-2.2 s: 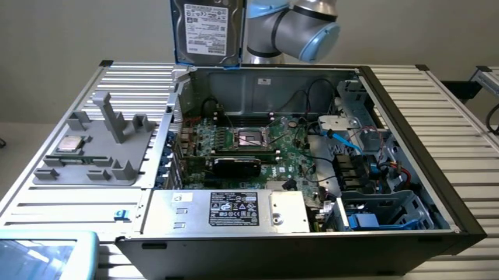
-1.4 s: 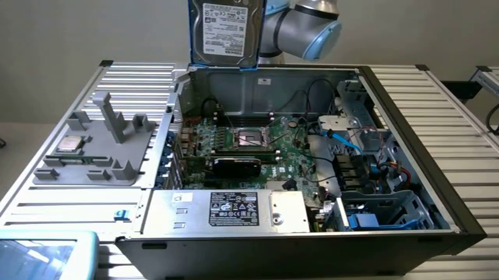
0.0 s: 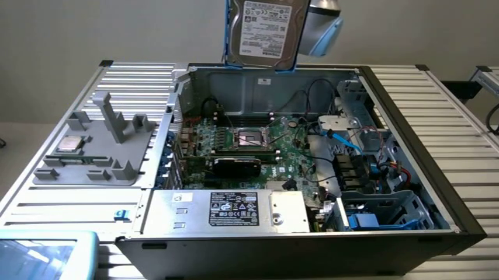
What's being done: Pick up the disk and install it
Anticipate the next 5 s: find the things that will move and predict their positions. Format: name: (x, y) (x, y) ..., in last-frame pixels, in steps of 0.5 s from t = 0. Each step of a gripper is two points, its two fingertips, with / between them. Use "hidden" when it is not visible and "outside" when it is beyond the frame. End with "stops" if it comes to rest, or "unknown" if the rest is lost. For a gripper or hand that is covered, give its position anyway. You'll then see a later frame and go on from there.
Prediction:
hard disk in blue caddy: (266, 19) (278, 20) (291, 22) (302, 25) (308, 28) (313, 30) (313, 30) (317, 31) (324, 32) (326, 33) (328, 34)
gripper: outside outside outside outside (288, 1)/outside (292, 2)/outside (292, 2)/outside (295, 3)/outside (301, 4)/outside stops

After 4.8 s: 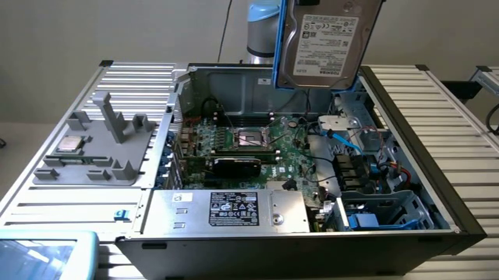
hard disk in blue caddy: (327, 33) (329, 34) (333, 36) (339, 39) (349, 42) (356, 42) (362, 40) (365, 41) (367, 43) (370, 44) (374, 46)
gripper: (304, 5)/outside (305, 5)/outside (308, 7)/(303, 1) (315, 10)/(309, 3) (326, 15)/(319, 8) (332, 15)/(326, 7) (339, 15)/(332, 6) (345, 16)/(338, 7) (348, 18)/(341, 7) stops

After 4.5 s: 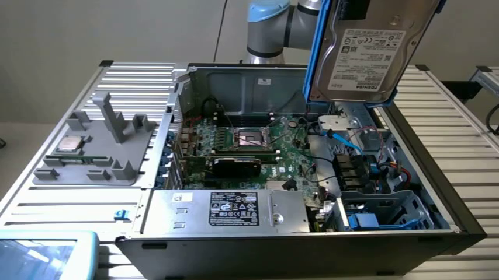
hard disk in blue caddy: (370, 44) (374, 46) (378, 49) (382, 52) (390, 53) (400, 54) (409, 56) (417, 60) (427, 67) (439, 77) (451, 86)
gripper: (348, 18)/(341, 8) (349, 20)/(342, 9) (352, 22)/(344, 11) (359, 25)/(351, 14) (368, 27)/(359, 16) (380, 28)/(370, 16) (391, 30)/(380, 17) (401, 33)/(389, 20) (413, 39)/(400, 26) (427, 47)/(412, 32) (448, 58)/(431, 42)

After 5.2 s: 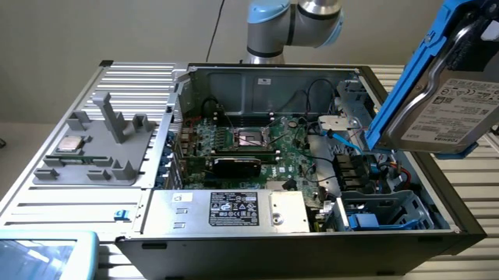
hard disk in blue caddy: (455, 90) (453, 96) (451, 102) (450, 106) (441, 114) (436, 120) (434, 125) (430, 130) (426, 135) (423, 140) (420, 145)
gripper: (459, 64)/(440, 47) (460, 78)/(442, 60) (458, 82)/(440, 64) (456, 86)/(438, 68) (444, 95)/(428, 76) (435, 103)/(420, 84) (434, 108)/(419, 89) (429, 114)/(413, 95) (426, 119)/(409, 100) (422, 125)/(406, 106) (418, 133)/(403, 114)

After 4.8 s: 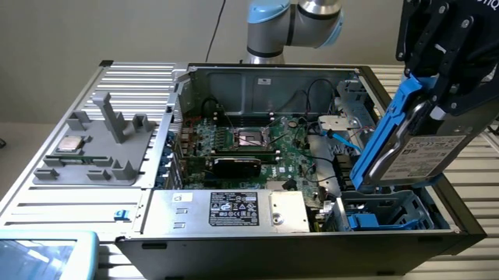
hard disk in blue caddy: (421, 144) (419, 148) (417, 152) (415, 156) (414, 158) (412, 161) (411, 164) (410, 166) (408, 169) (407, 172) (406, 174)
gripper: (419, 129)/(404, 111) (416, 137)/(402, 118) (412, 143)/(399, 124) (412, 143)/(399, 124) (412, 143)/(399, 124) (412, 144)/(399, 124) (409, 148)/(397, 129) (406, 154)/(395, 135) (406, 158)/(395, 138) (403, 162)/(392, 143) (402, 164)/(391, 145)

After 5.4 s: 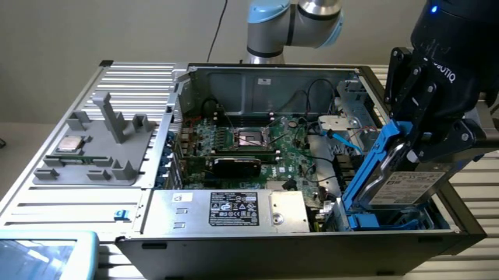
hard disk in blue caddy: (405, 175) (404, 175) (404, 175) (403, 175) (403, 176) (402, 178) (400, 182) (398, 186) (395, 190) (393, 193) (390, 196)
gripper: (401, 166)/(390, 147) (400, 167)/(390, 147) (399, 166)/(389, 147) (399, 166)/(389, 147) (399, 167)/(389, 148) (398, 169)/(388, 150) (394, 174)/(385, 155) (391, 178)/(382, 159) (387, 183)/(379, 164) (383, 186)/(375, 168) (379, 189)/(372, 171)

